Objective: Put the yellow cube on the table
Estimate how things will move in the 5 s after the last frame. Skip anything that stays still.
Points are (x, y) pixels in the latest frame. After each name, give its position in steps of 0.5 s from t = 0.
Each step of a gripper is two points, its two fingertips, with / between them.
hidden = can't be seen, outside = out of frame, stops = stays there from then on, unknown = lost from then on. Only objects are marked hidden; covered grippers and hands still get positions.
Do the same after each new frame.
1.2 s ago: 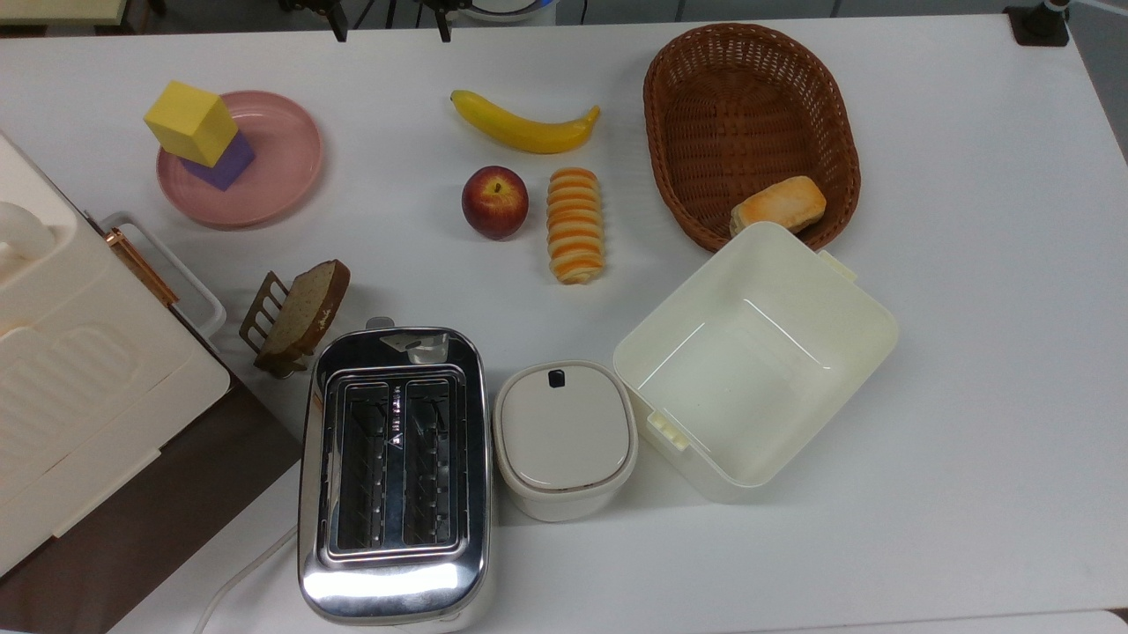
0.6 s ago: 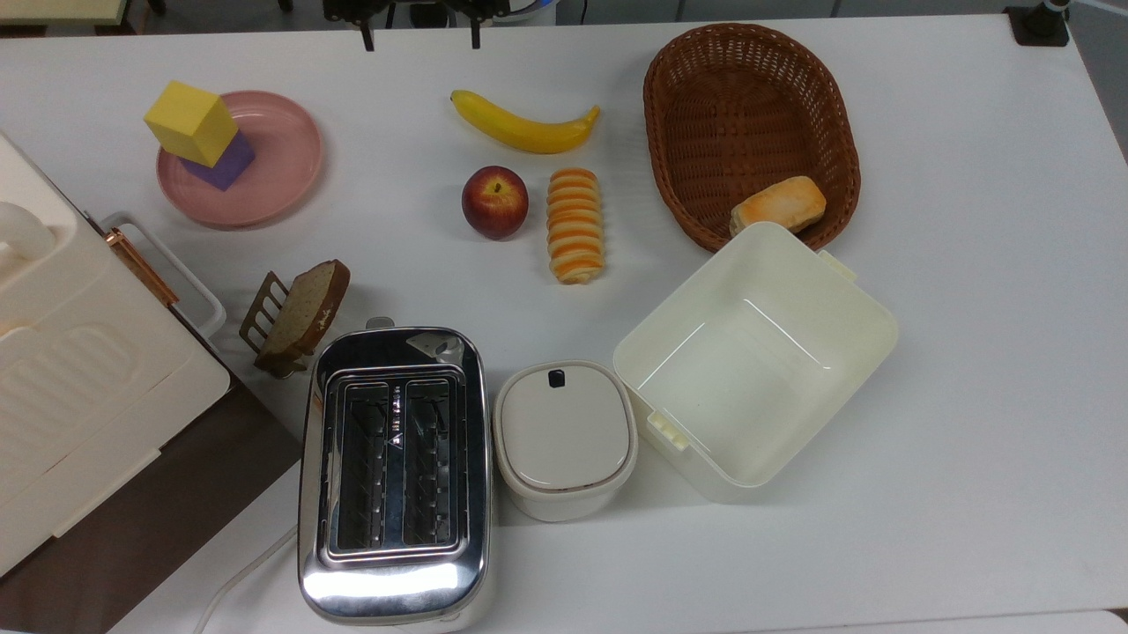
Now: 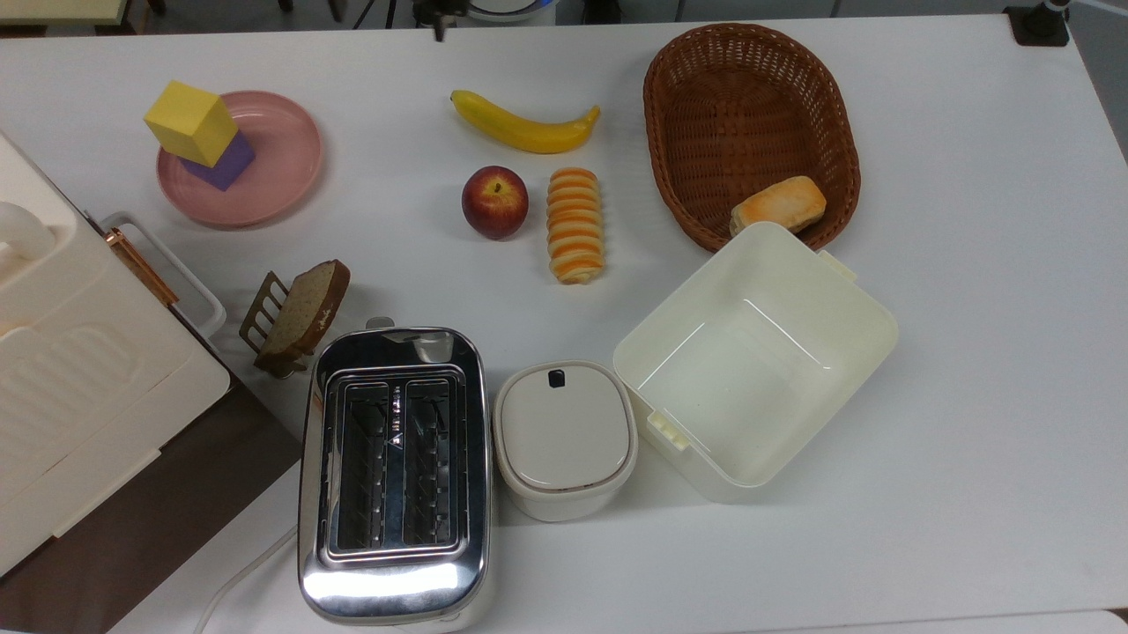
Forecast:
gripper: (340, 12)/(432, 31) (158, 6)/(226, 47) (144, 65)/(208, 106) (120, 58)/(192, 89) (131, 71)/(207, 90) (141, 83)/(216, 100) (149, 95)/(222, 111) (147, 104)/(218, 121) (143, 101)/(214, 118) (148, 105)/(217, 123) (153, 115)/(221, 133)

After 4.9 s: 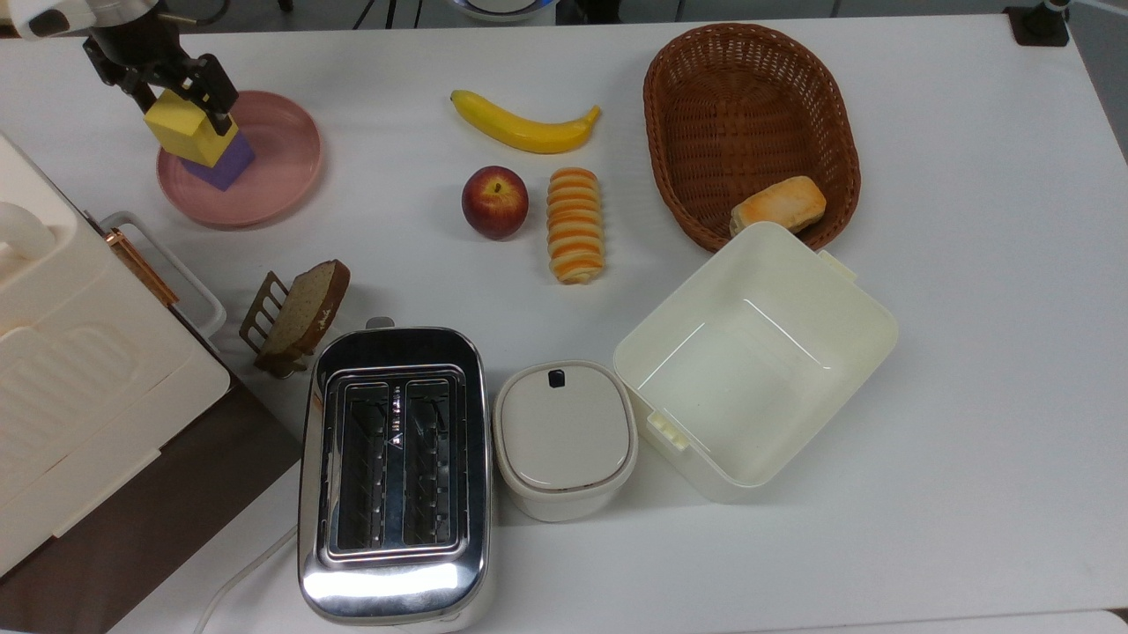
yellow cube: (190, 123) (191, 123) (193, 125) (242, 143) (362, 187) (403, 209) (425, 240) (441, 299) (449, 313) stops
gripper: (155, 113)/(222, 130) (157, 120)/(222, 138) (170, 128)/(213, 140) (213, 142)/(257, 157) (343, 181)/(389, 201) (378, 209)/(425, 229) (390, 219)/(446, 240) (382, 212)/(458, 240) (330, 132)/(414, 158) (328, 22)/(421, 33) (317, 20)/(410, 30)

